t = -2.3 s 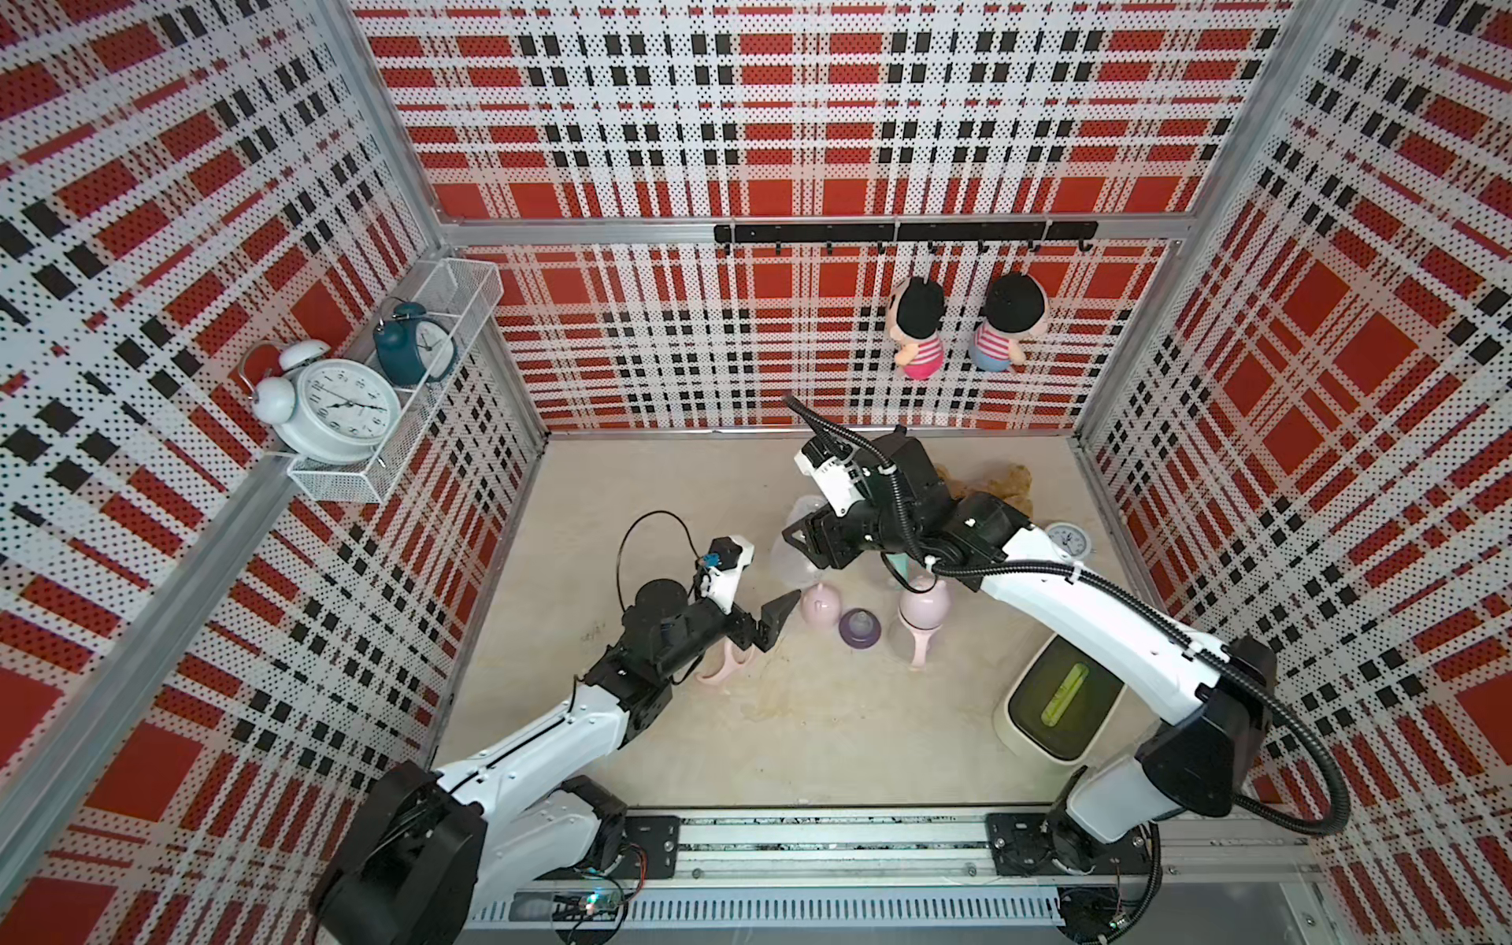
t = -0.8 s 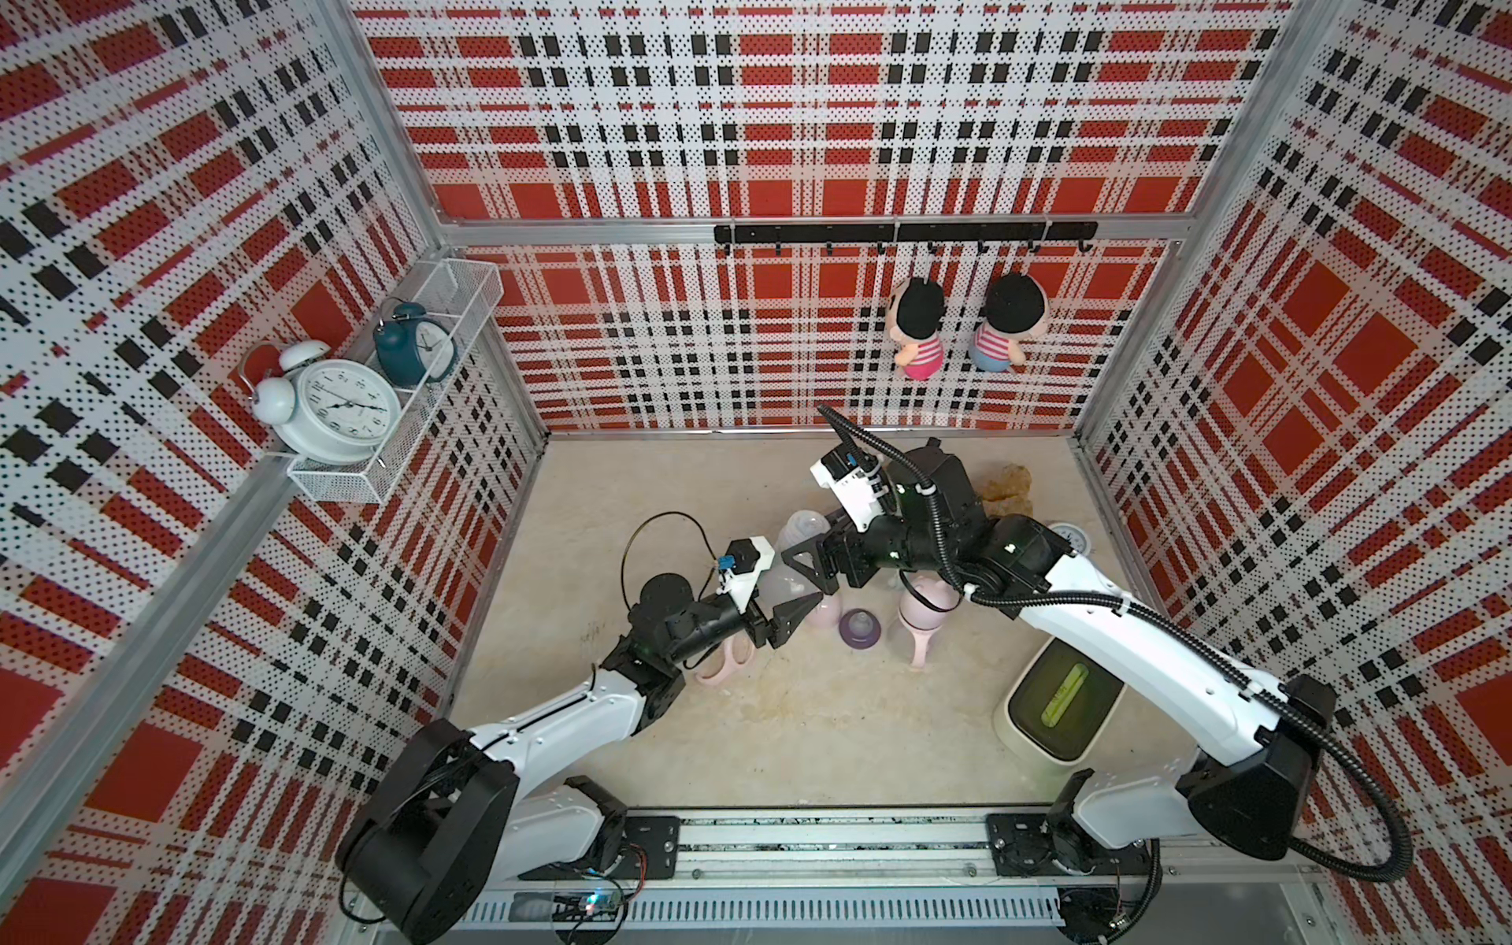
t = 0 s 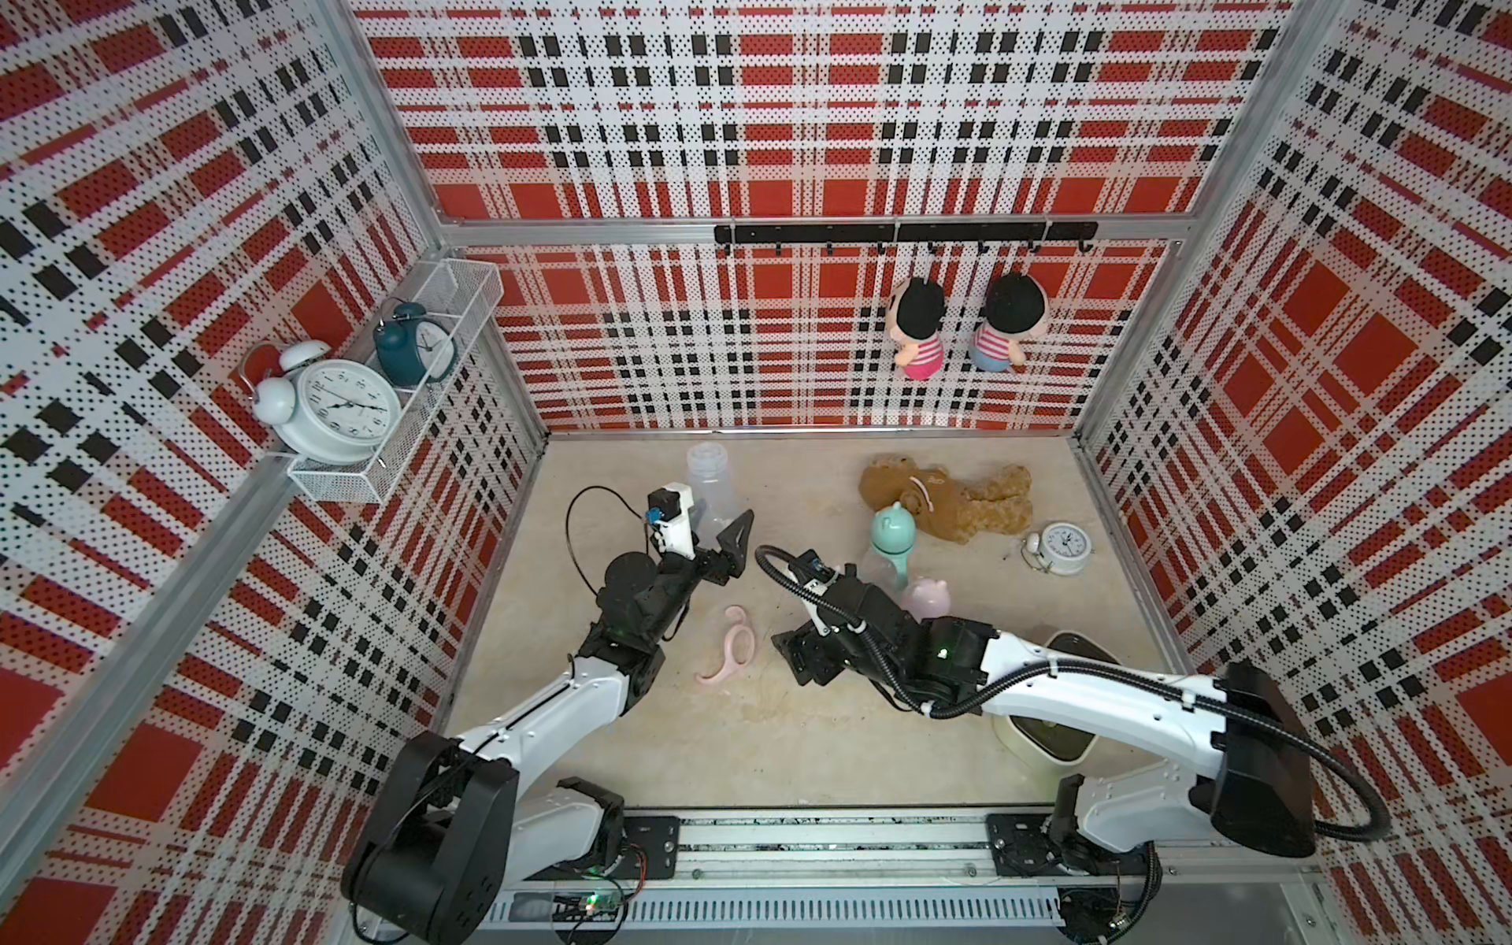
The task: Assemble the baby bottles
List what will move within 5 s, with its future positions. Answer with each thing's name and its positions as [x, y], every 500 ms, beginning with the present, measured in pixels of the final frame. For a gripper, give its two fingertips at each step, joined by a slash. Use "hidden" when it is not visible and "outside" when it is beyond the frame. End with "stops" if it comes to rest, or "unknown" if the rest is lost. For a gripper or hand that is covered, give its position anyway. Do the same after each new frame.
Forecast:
clear baby bottle: [711, 491] [690, 447] [688, 447] [685, 451] [689, 451] [695, 457] [705, 473] [739, 506] [779, 541] [803, 566] [800, 568]
pink handle ring: [728, 647] [728, 647] [728, 652] [756, 671] [750, 671] [753, 669] [776, 648] [793, 594] [807, 533] [814, 508] [810, 517]
robot's left gripper: [704, 500]/[748, 512] [685, 458]/[733, 465] [683, 461]/[730, 467] [682, 464]/[730, 470] [687, 465]/[734, 472] [693, 470]/[739, 479] [699, 485]/[745, 495] [733, 511]/[776, 529] [770, 533]/[810, 559] [805, 559]/[840, 591] [806, 554]/[841, 588]
robot's right gripper: [774, 641]/[818, 609] [732, 659]/[771, 639] [718, 654]/[753, 638] [771, 669]/[802, 646] [764, 676]/[795, 654] [785, 676]/[801, 665] [816, 652]/[823, 647] [865, 586]/[874, 583] [889, 499]/[899, 495] [872, 474]/[881, 470] [869, 491]/[878, 487]

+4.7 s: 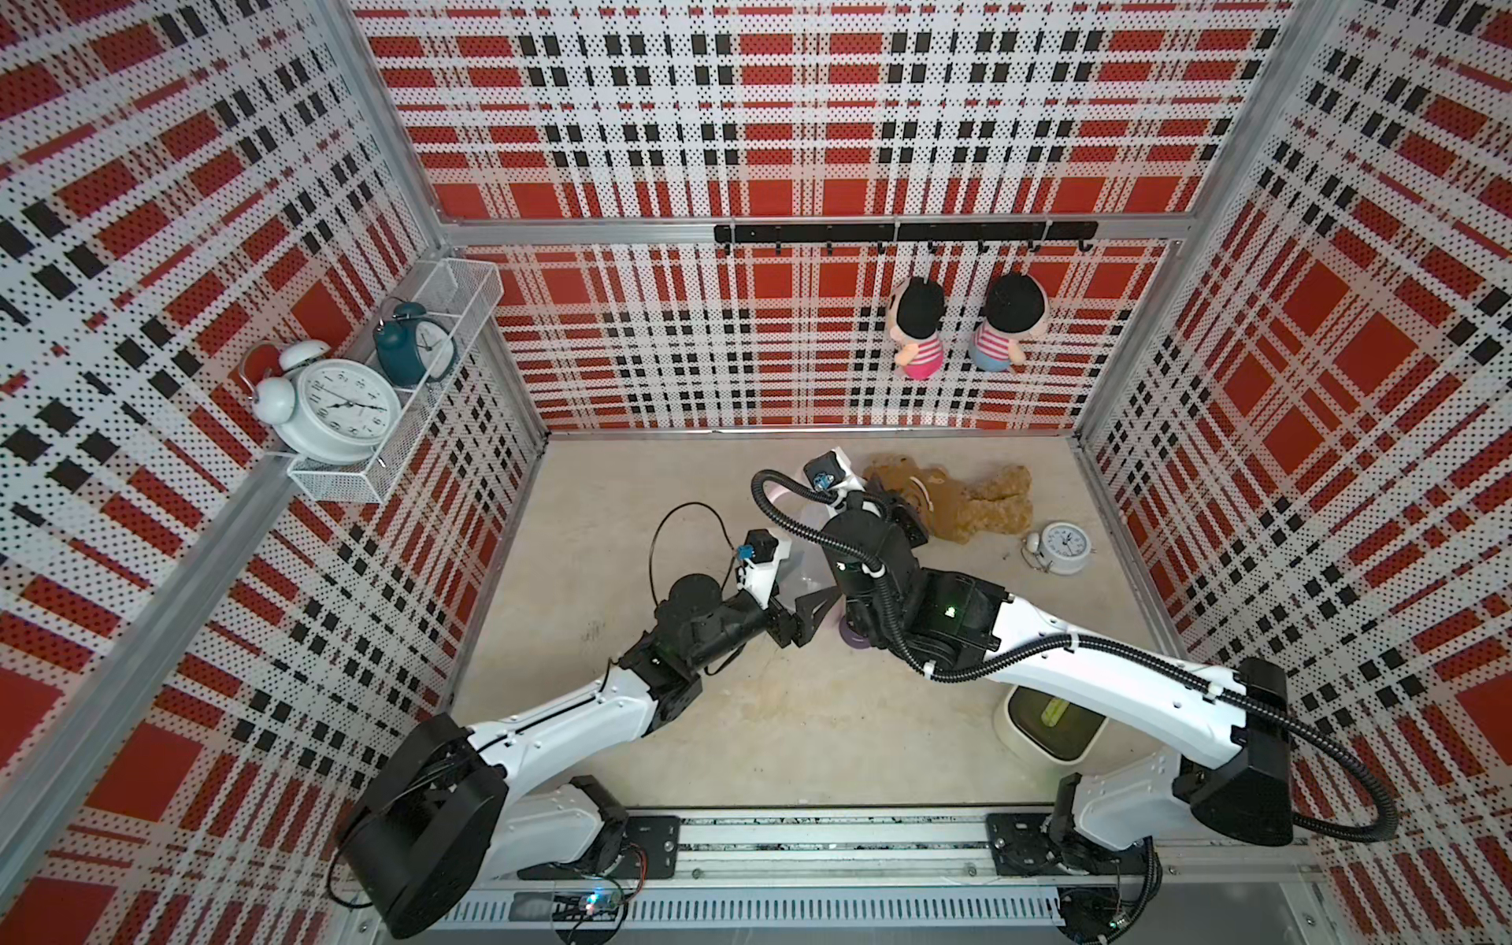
clear baby bottle: [803, 569] [798, 567] [791, 567] [782, 556] [755, 531] [718, 523] [701, 526] stops
pink handle ring: [813, 517] [808, 517] [801, 527] [791, 520] [760, 500] [714, 499] [698, 508] stops
purple nipple collar: [860, 628] [860, 628] [860, 628] [860, 628] [860, 628] [860, 628] [860, 628] [860, 628] [855, 634] [846, 644] [836, 654]
robot's left gripper: [806, 558]/[841, 591] [806, 552]/[841, 586] [807, 547]/[843, 579] [797, 540]/[835, 570] [756, 524]/[797, 550] [714, 521]/[760, 539] [693, 533]/[741, 545] stops
robot's right gripper: [869, 481]/[878, 477] [867, 498]/[876, 494] [859, 514]/[868, 510] [840, 539]/[860, 527] [823, 564]/[876, 528] [825, 592]/[868, 558] [831, 615]/[864, 585] [838, 624]/[862, 603] [851, 619]/[861, 611] [845, 625]/[851, 620] [823, 645]/[837, 633]

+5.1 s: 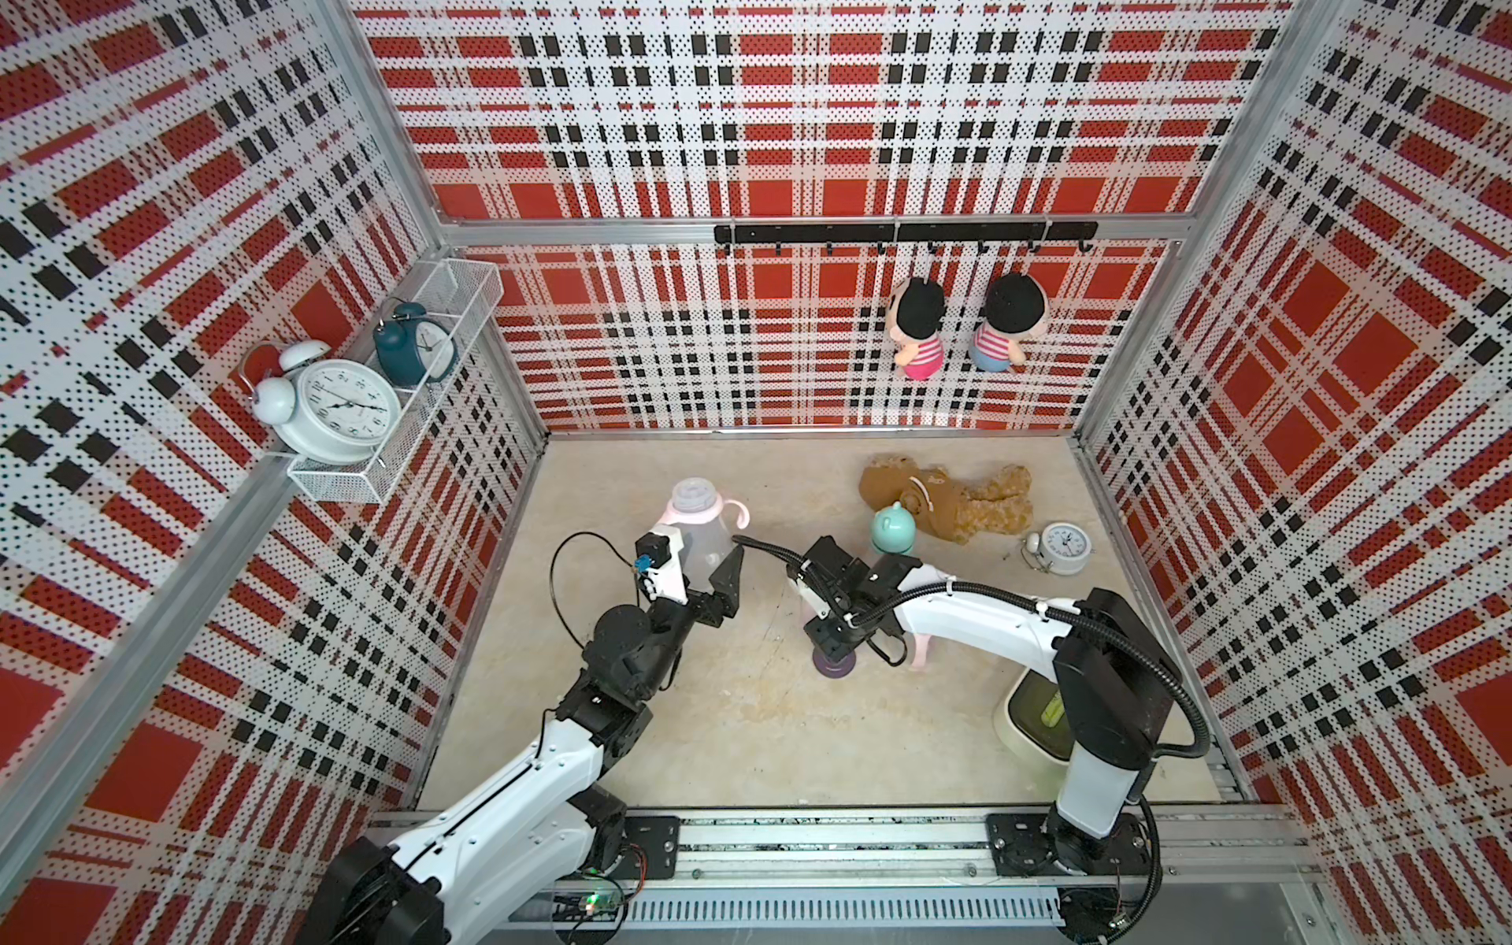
clear baby bottle: [699, 529] [700, 530] [702, 532] [704, 532] [705, 532] [706, 534] [709, 537] [719, 546] [728, 556] [742, 581] [761, 598]
pink handle ring: [699, 513] [700, 513] [702, 513] [704, 515] [705, 515] [706, 515] [710, 517] [723, 522] [733, 530] [749, 556] [769, 578]
purple nipple collar: [834, 657] [834, 657] [832, 657] [832, 659] [829, 658] [824, 657] [826, 645] [830, 610] [835, 590] [834, 554] [814, 537]
robot's left gripper: [691, 537]/[739, 548] [692, 537]/[740, 549] [694, 538]/[742, 550] [695, 540]/[743, 551] [697, 540]/[744, 552] [698, 541]/[745, 553] [700, 541]/[747, 554] [718, 547]/[761, 571] [724, 548]/[766, 574] [742, 574]/[780, 610] [758, 580]/[795, 622]
robot's right gripper: [817, 647]/[840, 629] [820, 662]/[857, 632] [814, 669]/[850, 641] [817, 676]/[852, 649] [815, 672]/[848, 647] [809, 670]/[846, 643] [812, 665]/[845, 641] [813, 618]/[849, 596] [818, 611]/[854, 588] [821, 554]/[856, 530] [797, 558]/[828, 533]

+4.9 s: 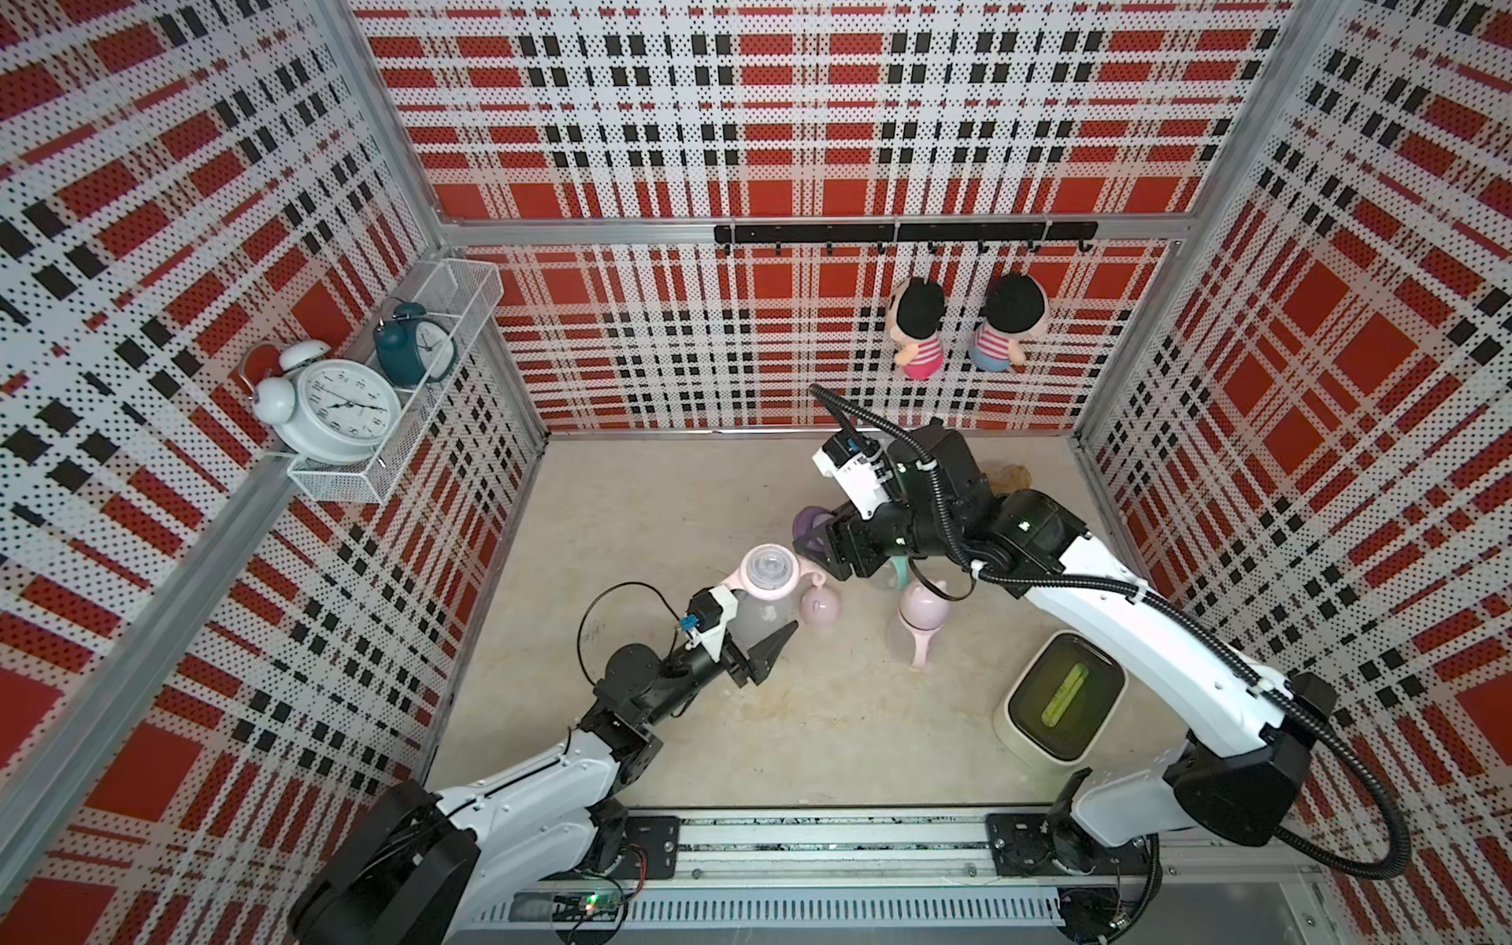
clear baby bottle: [761, 598] [768, 603] [789, 616] [798, 624] [797, 625] [787, 622] [780, 619] [787, 618] stops
pink handle ring: [770, 576] [770, 587] [791, 602] [801, 610] [801, 611] [792, 605] [785, 597] [791, 597] stops
purple nipple collar: [813, 529] [825, 556] [839, 548] [821, 585] [816, 590] [805, 582] [796, 572] [803, 573] stops
robot's left gripper: [758, 580]/[795, 622] [763, 583]/[799, 625] [785, 599]/[818, 642] [792, 603]/[824, 648] [791, 607]/[824, 651] [771, 600]/[811, 636] [757, 595]/[803, 623] [767, 580]/[811, 613] [796, 588]/[828, 632] [805, 596]/[832, 642] [806, 597]/[832, 643]
robot's right gripper: [799, 545]/[831, 520] [812, 564]/[847, 539] [829, 566]/[864, 538] [809, 602]/[841, 572] [801, 613]/[832, 582] [782, 597]/[819, 576] [766, 578]/[814, 573] [785, 581]/[839, 558] [804, 606]/[837, 561] [796, 594]/[822, 547] [788, 593]/[814, 550]

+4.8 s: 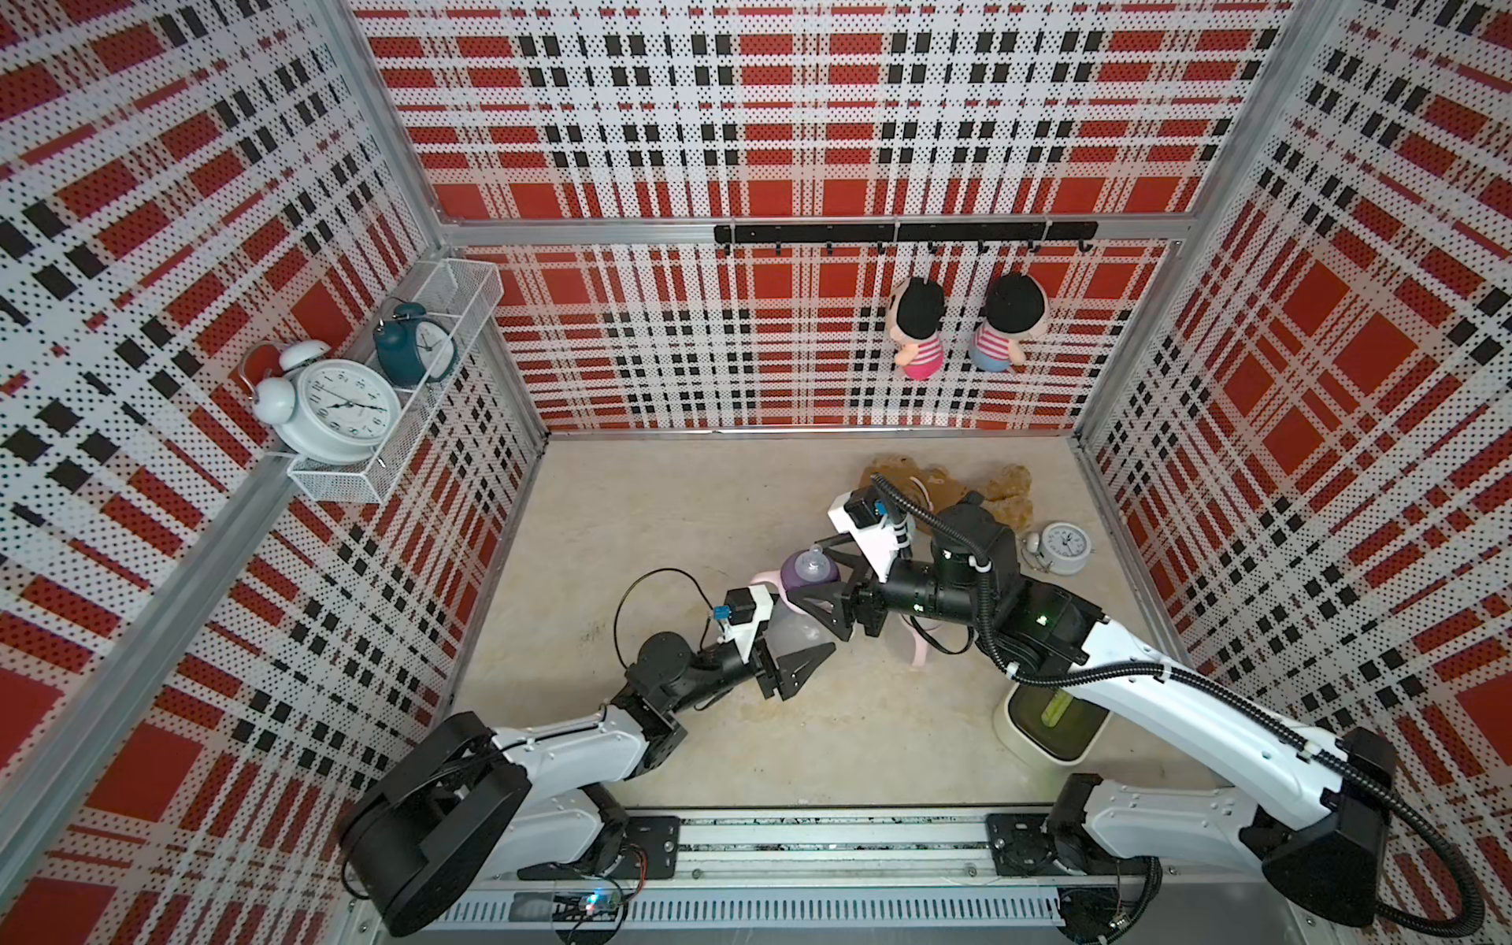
clear baby bottle: [798, 617] [794, 614] [784, 596] [775, 578] [781, 584] [795, 604] [795, 601] [786, 585] [777, 572] [797, 598] [805, 611]
pink handle ring: [801, 593] [796, 591] [783, 574] [774, 554] [783, 559] [801, 582] [798, 579] [784, 563] [777, 546] [802, 575] [813, 589]
purple nipple collar: [810, 572] [806, 567] [792, 547] [782, 527] [792, 533] [812, 556] [810, 552] [795, 535] [789, 520] [814, 549] [825, 563]
robot's left gripper: [806, 597]/[832, 643] [803, 594]/[830, 639] [776, 577]/[818, 609] [766, 564]/[813, 589] [796, 576]/[826, 620] [809, 591]/[832, 640] [801, 582]/[832, 625] [773, 564]/[821, 589] [774, 554]/[817, 585] [817, 590]/[839, 638] [821, 596]/[841, 644]
robot's right gripper: [789, 594]/[815, 549] [787, 586]/[811, 549] [771, 558]/[807, 536] [764, 542]/[821, 528] [801, 566]/[831, 527] [794, 586]/[816, 544] [791, 570]/[814, 539] [764, 535]/[807, 524] [781, 543]/[830, 516] [810, 582]/[833, 540] [801, 580]/[821, 541]

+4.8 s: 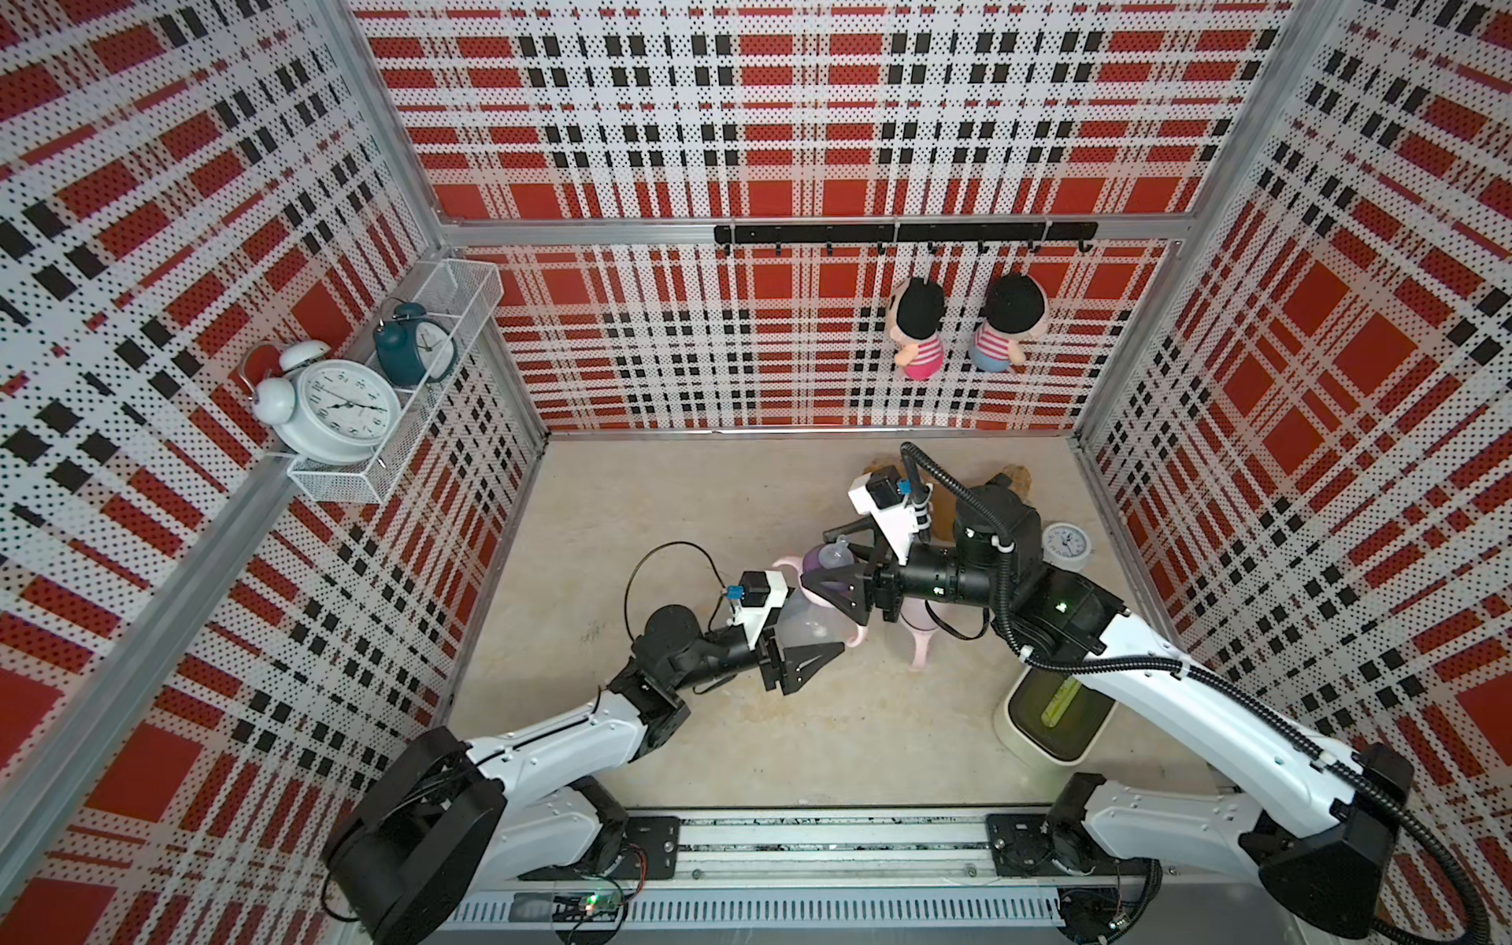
clear baby bottle: [808, 614] [802, 605] [795, 596] [793, 592] [797, 597] [802, 601] [808, 607] [808, 605] [807, 602] [802, 590] [796, 579]
pink handle ring: [817, 593] [807, 583] [796, 573] [792, 569] [800, 573] [807, 578] [815, 585] [815, 584] [814, 581] [807, 570] [798, 560]
purple nipple collar: [829, 567] [818, 558] [807, 549] [804, 545] [811, 549] [819, 554] [824, 559] [824, 558] [823, 554] [813, 541] [803, 529]
robot's left gripper: [821, 595]/[841, 643] [820, 594]/[841, 641] [788, 569]/[831, 602] [767, 569]/[817, 591] [765, 546]/[808, 577] [813, 583]/[837, 630] [817, 588]/[840, 636] [818, 586]/[840, 634] [818, 586]/[841, 633] [798, 570]/[836, 605] [779, 558]/[827, 580]
robot's right gripper: [802, 582]/[822, 541] [802, 575]/[821, 540] [778, 541]/[813, 520] [767, 532]/[821, 525] [810, 537]/[850, 507] [802, 578]/[828, 537] [794, 573]/[820, 535] [794, 575]/[824, 534] [798, 570]/[822, 538] [781, 552]/[815, 530] [759, 522]/[822, 514]

